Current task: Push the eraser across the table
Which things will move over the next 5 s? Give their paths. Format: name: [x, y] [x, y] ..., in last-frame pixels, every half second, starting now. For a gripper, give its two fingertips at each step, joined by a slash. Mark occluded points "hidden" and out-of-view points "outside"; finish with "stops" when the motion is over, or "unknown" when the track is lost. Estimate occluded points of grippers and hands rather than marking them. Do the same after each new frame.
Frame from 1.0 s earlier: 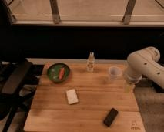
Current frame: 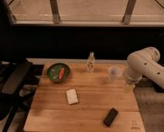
robot's right gripper: [126, 93]/[122, 78] [126, 93]/[122, 78] [126, 93]/[122, 78] [124, 92]/[122, 86] [121, 92]/[121, 91] [120, 95]/[119, 93] [118, 97]/[118, 96] [120, 99]/[119, 98] [127, 110]/[127, 109] [124, 111]/[124, 110] [121, 112]/[121, 110]

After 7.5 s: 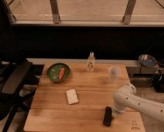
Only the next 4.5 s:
black eraser: [108, 116] [108, 116] [108, 116] [108, 116] [105, 115] [102, 114] [100, 113] [97, 112] [93, 112] [91, 111]
robot's right gripper: [114, 116]/[114, 115] [120, 121]/[120, 120] [114, 123]/[114, 122] [115, 121]/[115, 120] [111, 119]/[111, 118] [108, 117]/[108, 116] [105, 116]/[105, 115] [102, 114]/[102, 113] [98, 113]/[99, 112] [95, 112]/[95, 111]

